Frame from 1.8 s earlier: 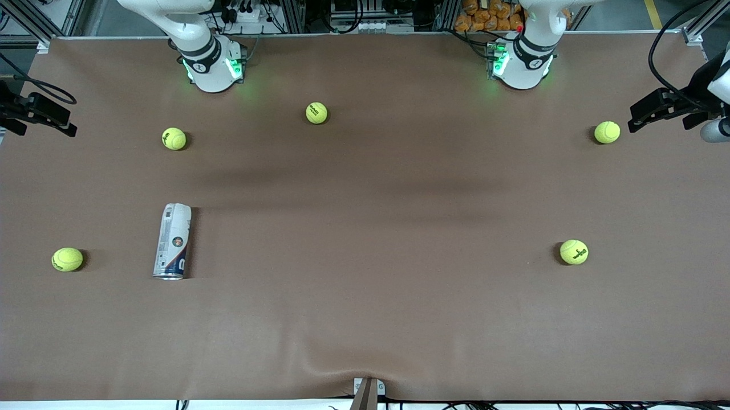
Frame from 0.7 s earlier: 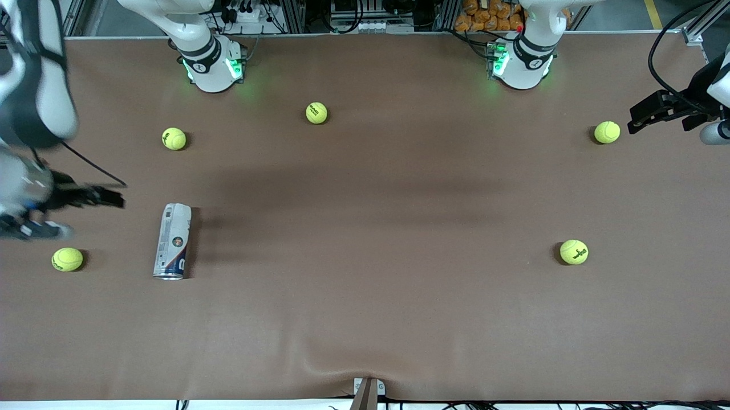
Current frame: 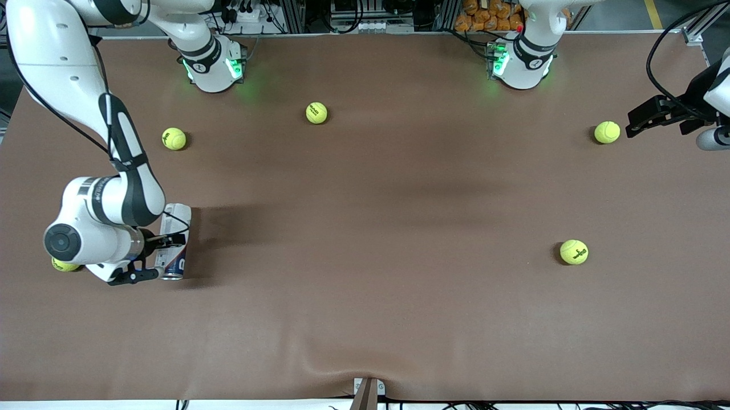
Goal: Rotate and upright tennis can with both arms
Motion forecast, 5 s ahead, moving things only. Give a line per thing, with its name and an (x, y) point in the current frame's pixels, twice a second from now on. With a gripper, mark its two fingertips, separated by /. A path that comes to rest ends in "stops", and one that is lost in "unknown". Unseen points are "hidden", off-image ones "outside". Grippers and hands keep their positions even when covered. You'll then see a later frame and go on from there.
tennis ball can: (172, 241) (173, 241) (192, 237) (211, 232) (232, 228) (279, 231) (325, 235) (353, 238) (352, 244) stops
robot's left gripper: (630, 134)/(679, 130) (629, 136)/(678, 132) (629, 136)/(678, 133) (627, 139)/(676, 135) (627, 140)/(675, 136) (627, 140)/(676, 136) (627, 140)/(677, 136) (626, 141)/(675, 137) (619, 150)/(666, 147) (576, 164)/(615, 166) (500, 219)/(524, 217)
robot's right gripper: (151, 246)/(181, 241) (161, 243)/(188, 239) (166, 240)/(185, 236) (170, 224)/(185, 219) (230, 221)/(245, 212) (321, 239)/(330, 227) (338, 258)/(341, 242) (354, 252)/(355, 236) (355, 258)/(357, 232) (350, 258)/(355, 231) (331, 252)/(349, 225)

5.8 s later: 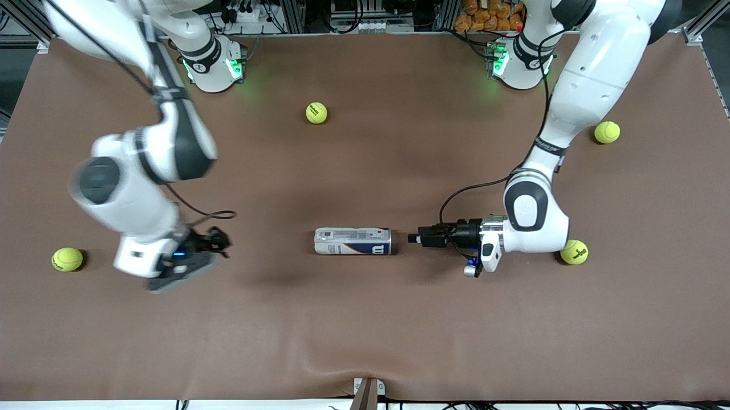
tennis ball can: (354, 241) (353, 248) (353, 248) (355, 246) (365, 243) (374, 241) (381, 221) (391, 202) stops
robot's left gripper: (408, 239)/(418, 231) (401, 249)/(407, 241) (393, 257)/(398, 249) (378, 250)/(383, 243) (376, 253)/(376, 252) (388, 245)/(389, 245) (376, 214)/(378, 214) (382, 192)/(383, 193) (374, 193)/(380, 193) (382, 192)/(416, 192) (501, 183)/(548, 176)
robot's right gripper: (187, 274)/(223, 256) (90, 233)/(130, 224) (64, 173)/(105, 171) (49, 141)/(91, 142) (51, 143)/(94, 144) (35, 131)/(79, 135) (30, 127)/(75, 132) (35, 129)/(81, 133) stops

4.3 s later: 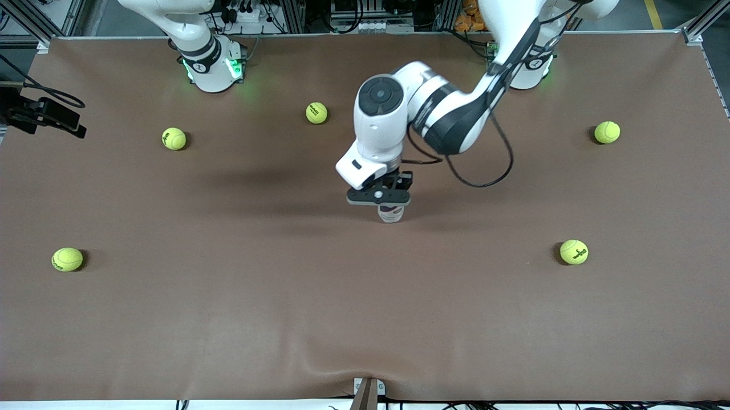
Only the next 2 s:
robot's left gripper: (368, 194)/(391, 195) (456, 186)/(500, 180) (587, 163)/(639, 158) (605, 124)/(654, 122) (600, 119)/(648, 117)

